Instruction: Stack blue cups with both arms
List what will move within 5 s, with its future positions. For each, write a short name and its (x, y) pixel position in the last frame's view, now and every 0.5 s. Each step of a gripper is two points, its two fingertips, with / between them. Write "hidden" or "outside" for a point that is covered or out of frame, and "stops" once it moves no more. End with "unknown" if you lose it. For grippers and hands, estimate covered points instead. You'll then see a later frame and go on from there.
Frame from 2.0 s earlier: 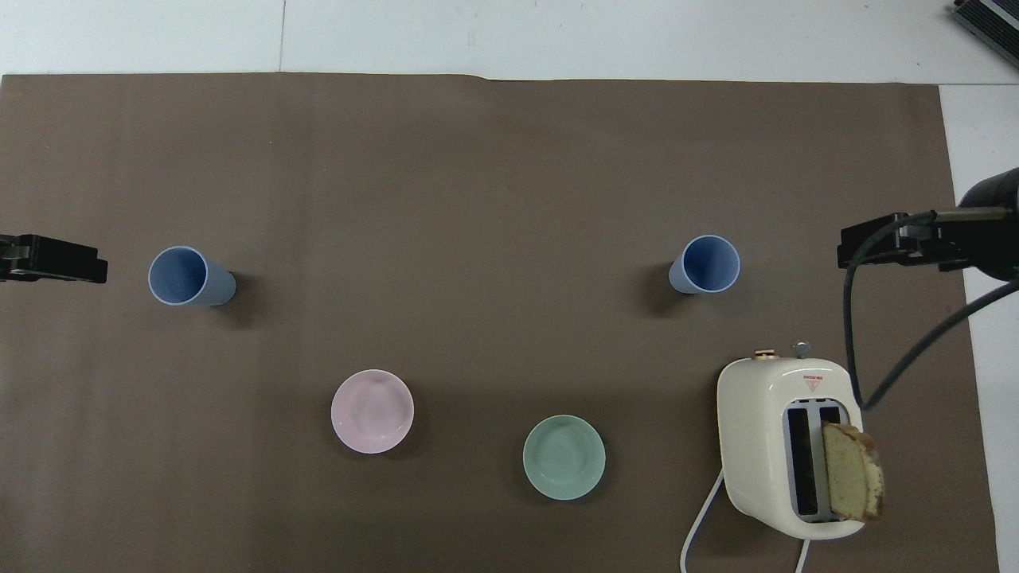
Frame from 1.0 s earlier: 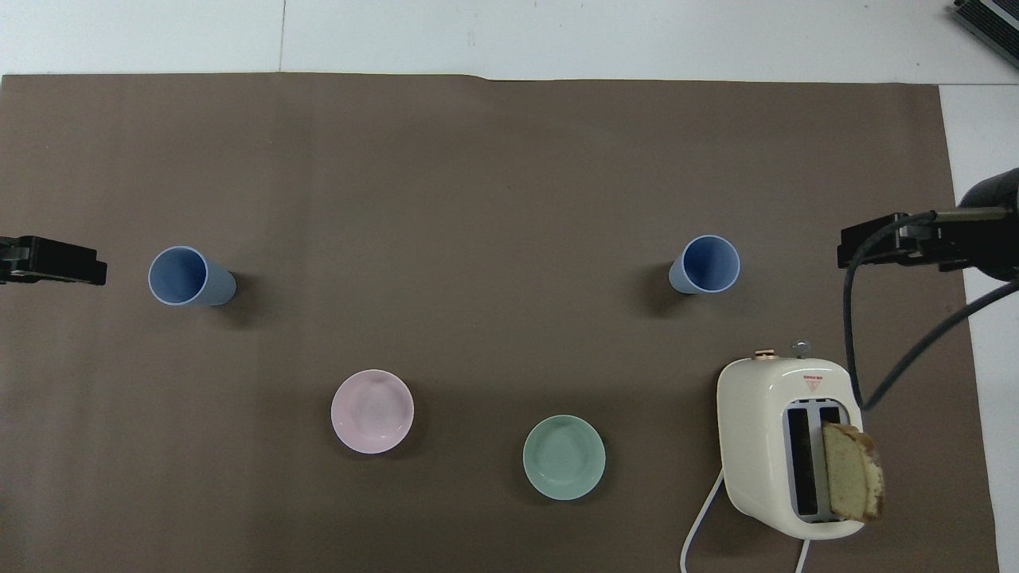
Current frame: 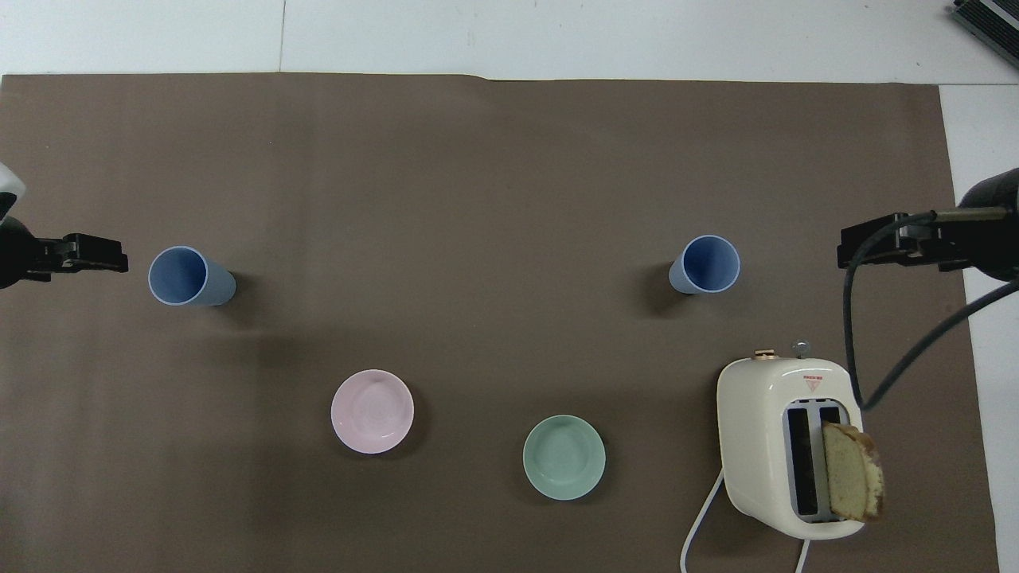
blue cup: (191, 277) (191, 277) (192, 276) (197, 266) (195, 229) (335, 227) (429, 255) (462, 273) (463, 277) stops
robot's left gripper: (116, 261)/(41, 271) (168, 274)/(104, 283) (177, 275)/(125, 282) (167, 273)/(164, 273) (159, 234)/(157, 235) (302, 232)/(299, 233) (404, 261)/(401, 262) (438, 279)/(436, 280) (439, 280)/(433, 282) (451, 266)/(400, 278) (370, 230)/(306, 246)
robot's right gripper: (940, 260)/(845, 257) (940, 260)/(845, 257) (940, 260)/(845, 257) (940, 260)/(845, 257) (940, 260)/(845, 257) (940, 260)/(845, 257) (940, 260)/(845, 257) (943, 259)/(849, 256) (954, 259)/(859, 254) (934, 260)/(845, 254) (849, 268)/(778, 263)

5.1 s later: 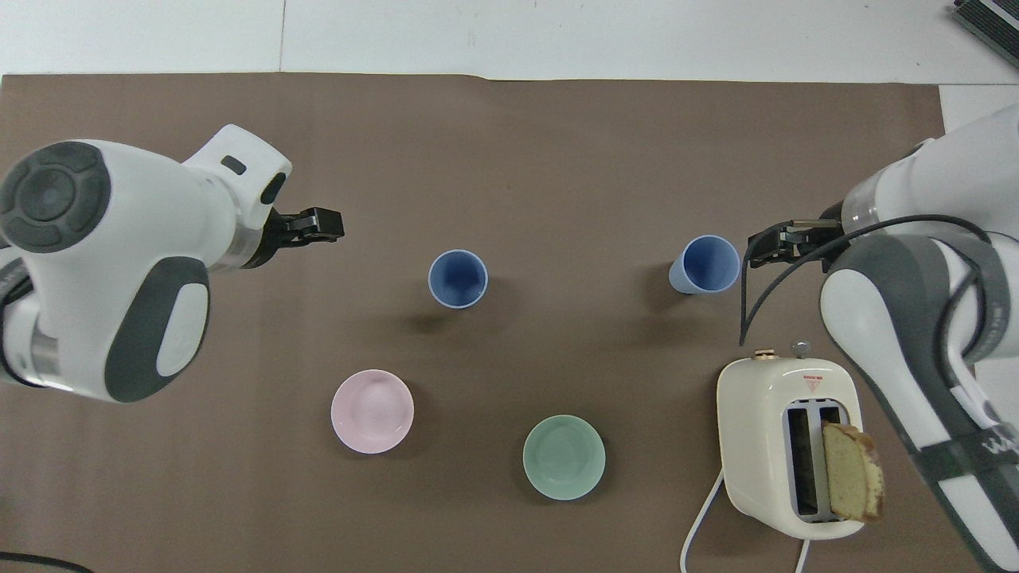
blue cup: (705, 264) (705, 264) (705, 264) (705, 263) (665, 240) (567, 246) (479, 270) (444, 287) (446, 281) (449, 281) (457, 284)
robot's left gripper: (335, 231)/(268, 246) (226, 252)/(152, 256) (158, 261)/(73, 262) (112, 264)/(15, 265) (97, 271)/outside stops
robot's right gripper: (825, 265)/(758, 261) (774, 274)/(716, 271) (744, 276)/(708, 275) (728, 270)/(725, 270) (700, 247)/(697, 247) (599, 250)/(596, 250) (508, 282)/(505, 281) (481, 292)/(478, 291) (480, 285)/(478, 284) (484, 284)/(482, 284) (491, 289)/(488, 288)

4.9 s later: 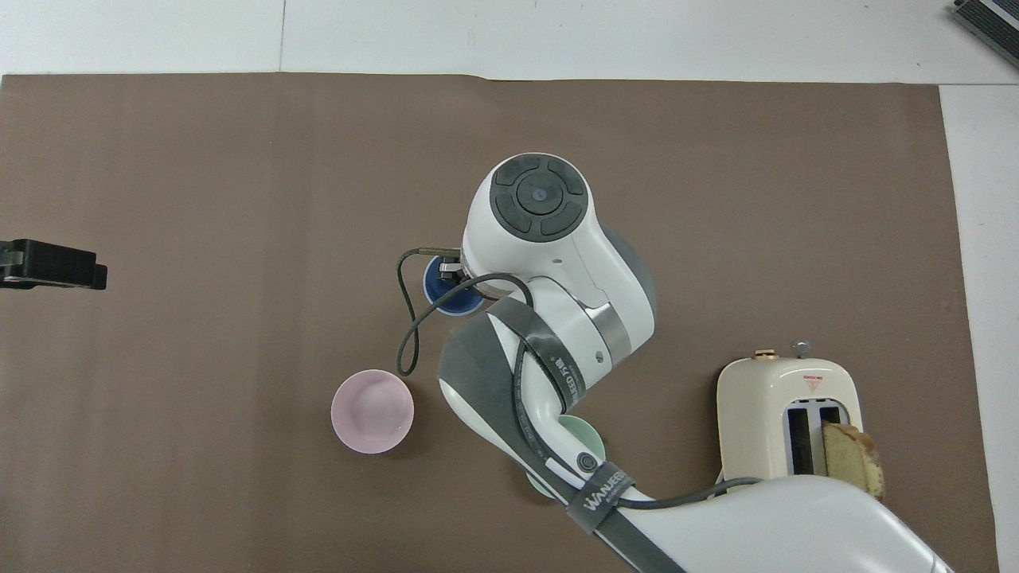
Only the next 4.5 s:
robot's right gripper: (490, 288)/(487, 287) (495, 289)/(493, 289) (500, 287)/(485, 284) (519, 287)/(470, 280) (600, 263)/(534, 256) (742, 232)/(664, 235) (896, 225)/(804, 230) (957, 262)/(859, 260) (967, 277)/(870, 273) (971, 284)/(873, 279)

